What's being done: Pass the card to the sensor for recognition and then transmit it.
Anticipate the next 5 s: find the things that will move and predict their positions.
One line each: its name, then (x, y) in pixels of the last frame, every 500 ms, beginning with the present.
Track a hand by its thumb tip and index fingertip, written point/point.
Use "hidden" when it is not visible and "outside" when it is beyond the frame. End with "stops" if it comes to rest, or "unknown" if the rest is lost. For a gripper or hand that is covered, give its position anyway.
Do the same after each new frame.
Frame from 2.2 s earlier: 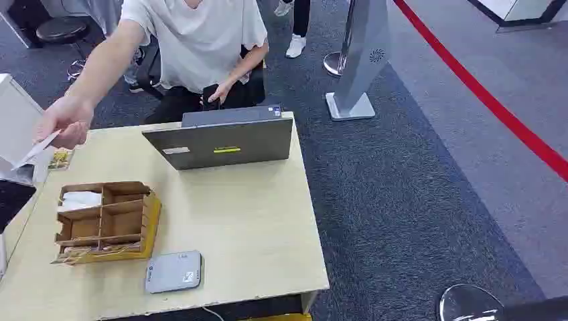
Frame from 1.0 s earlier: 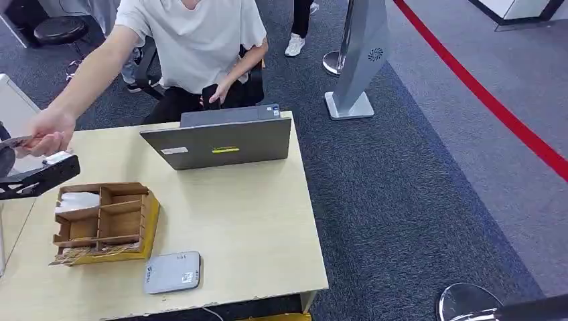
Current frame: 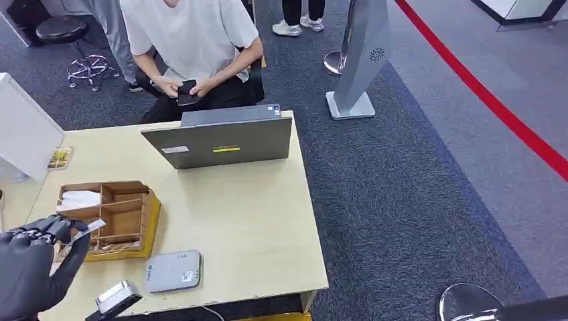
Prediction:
white card: (86, 232) (107, 265) (126, 292) (135, 294) (134, 292) (142, 282) (152, 286) (100, 260) (46, 203) (3, 146) (40, 132)
black phone: (187, 92) (191, 97) (193, 101) (191, 102) (190, 102) (189, 102) (186, 106) stops
robot hand: (86, 235)/(83, 226) (105, 269)/(104, 259) (124, 297)/(123, 286) (135, 297)/(134, 288) (135, 291)/(134, 284) (144, 285)/(143, 277) (151, 291)/(153, 279) (104, 263)/(102, 250) (48, 209)/(46, 196) (0, 156)/(0, 142) (8, 149)/(0, 126)
human hand on the left: (181, 84)/(177, 95) (185, 90)/(187, 102) (189, 94)/(195, 109) (187, 95)/(192, 110) (186, 95)/(190, 111) (185, 94)/(190, 111) (180, 99)/(184, 114) stops
human hand on the right: (190, 92)/(195, 98) (190, 95)/(198, 103) (190, 98)/(201, 107) (188, 98)/(200, 108) (186, 98)/(199, 109) (185, 98)/(199, 109) (167, 85)/(170, 103) (132, 114)/(133, 138) (86, 120)/(79, 148) (33, 121)/(18, 150) (58, 122)/(52, 132)

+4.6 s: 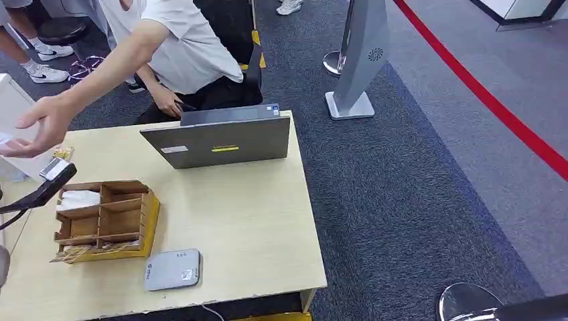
white card: (4, 141) (49, 130) (98, 138) (137, 145) stops
robot hand: (0, 151)/(0, 136) (11, 149)/(0, 124) (50, 221)/(46, 175) (82, 283)/(82, 220) (83, 297)/(76, 235) (81, 284)/(57, 229) (90, 279)/(67, 226) (98, 270)/(79, 219) (107, 267)/(90, 215) (112, 268)/(98, 215) (110, 270)/(95, 217)
human hand on the right: (17, 126)/(2, 152) (68, 121)/(65, 128) (130, 111)/(130, 120) (182, 103)/(185, 113) (189, 98)/(197, 111) stops

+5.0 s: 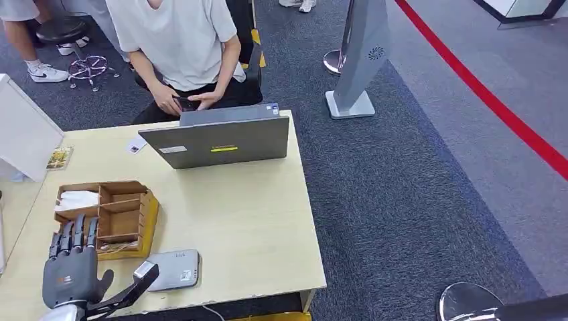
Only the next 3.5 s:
small clear packet: (118, 247) (118, 247) (114, 252) (109, 231) (103, 204) (64, 164) (26, 123) (64, 132)
robot hand: (110, 270)/(95, 217) (108, 270)/(93, 218) (104, 260)/(99, 243) (102, 237)/(100, 224) (100, 211)/(98, 195) (55, 171)/(55, 158) (11, 130)/(12, 121) (27, 149)/(11, 106)
human hand on the right: (188, 98)/(195, 111) (188, 98)/(195, 111) (187, 99)/(196, 111) (156, 104)/(163, 118) (116, 111)/(122, 127) (79, 113)/(77, 125) (43, 115)/(32, 123) (68, 127)/(65, 134)

